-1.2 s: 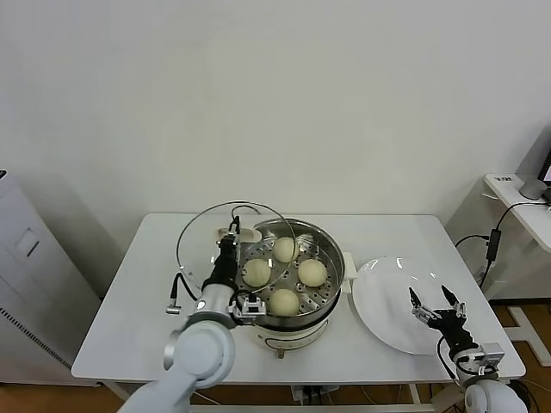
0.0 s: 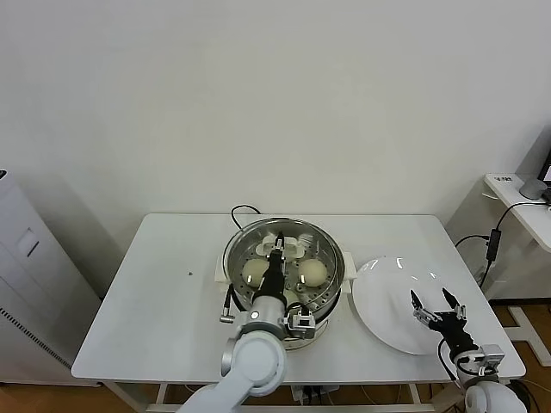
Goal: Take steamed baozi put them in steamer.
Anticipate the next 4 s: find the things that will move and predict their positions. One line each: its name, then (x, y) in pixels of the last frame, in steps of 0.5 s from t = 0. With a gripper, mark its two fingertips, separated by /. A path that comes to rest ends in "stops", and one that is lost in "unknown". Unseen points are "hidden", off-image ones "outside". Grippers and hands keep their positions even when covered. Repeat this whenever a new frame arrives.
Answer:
robot's left gripper: (279, 233)/(279, 234) (285, 234)/(285, 236) (287, 237)/(287, 239) (282, 239)/(284, 251) (259, 209)/(287, 238) (176, 222)/(209, 232) (151, 265)/(182, 268) (148, 277)/(179, 279) (149, 279)/(180, 280)
robot's right gripper: (446, 291)/(416, 291) (447, 294)/(417, 293) (447, 296)/(417, 296) (449, 297)/(419, 296) (443, 291)/(413, 291) (456, 288)/(424, 288) (457, 288)/(425, 287) (452, 289)/(420, 289) (449, 290)/(418, 290)

